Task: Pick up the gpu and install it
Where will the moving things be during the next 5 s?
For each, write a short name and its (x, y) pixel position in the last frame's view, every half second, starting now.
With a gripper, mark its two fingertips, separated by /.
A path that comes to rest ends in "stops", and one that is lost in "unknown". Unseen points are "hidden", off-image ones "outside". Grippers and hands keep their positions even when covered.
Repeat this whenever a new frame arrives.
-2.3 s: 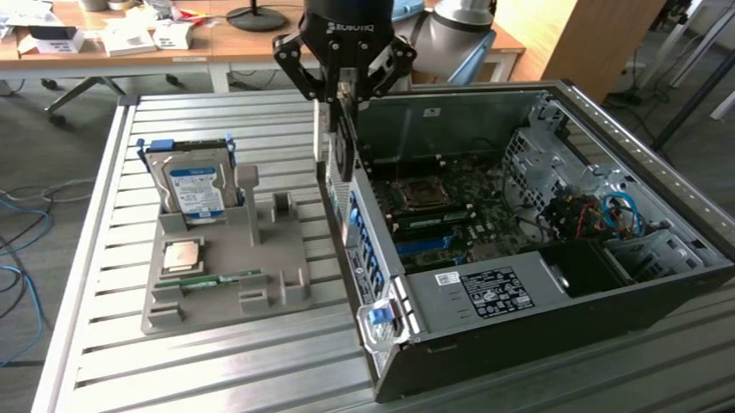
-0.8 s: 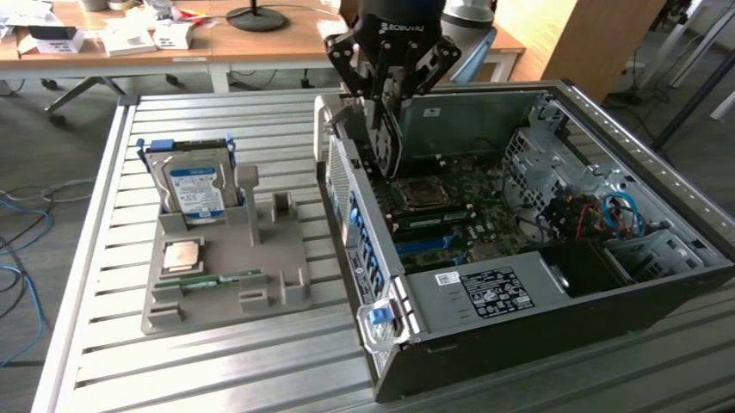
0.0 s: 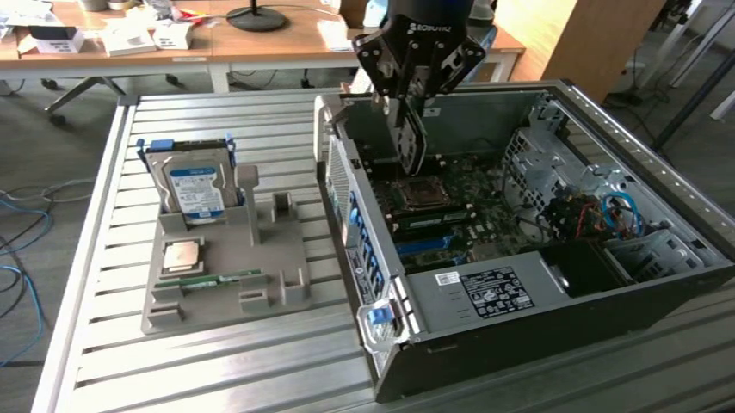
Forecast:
graphics card: (408, 125) (420, 123) (433, 122) (443, 121) (454, 120) (464, 118) (472, 117) (476, 117) stops
gripper: (411, 121)/(397, 122) (425, 120)/(412, 120) (437, 119)/(424, 119) (448, 117)/(435, 118) (458, 117)/(446, 117) (469, 116)/(456, 116) (479, 115)/(466, 115) stops

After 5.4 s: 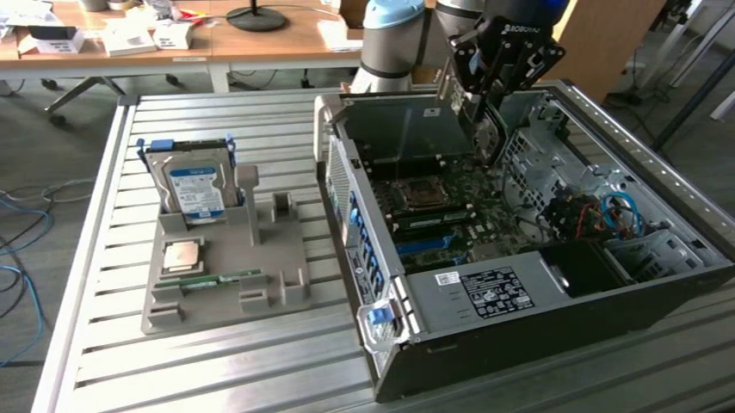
gripper: (485, 114)/(473, 115) (487, 114)/(475, 115) (489, 114)/(477, 114) (493, 113)/(481, 114) (497, 113)/(485, 114) (497, 113)/(485, 114) (497, 113)/(485, 114) (497, 113)/(485, 114) (497, 113)/(485, 114) (499, 113)/(487, 114) (502, 113)/(491, 114)

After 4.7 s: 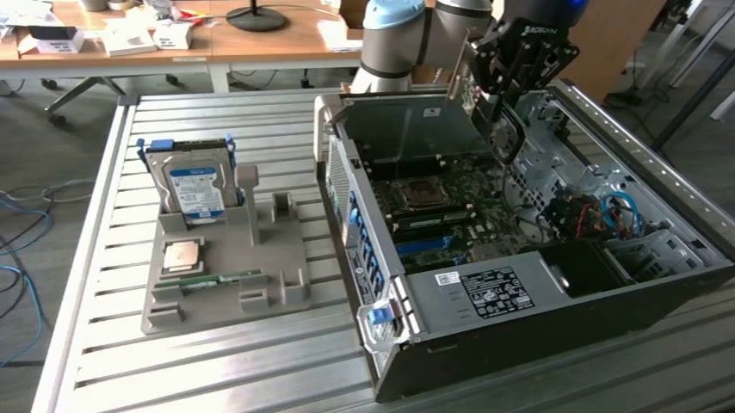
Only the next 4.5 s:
gripper: (500, 113)/(488, 114) (504, 113)/(493, 114) (512, 112)/(501, 113) stops

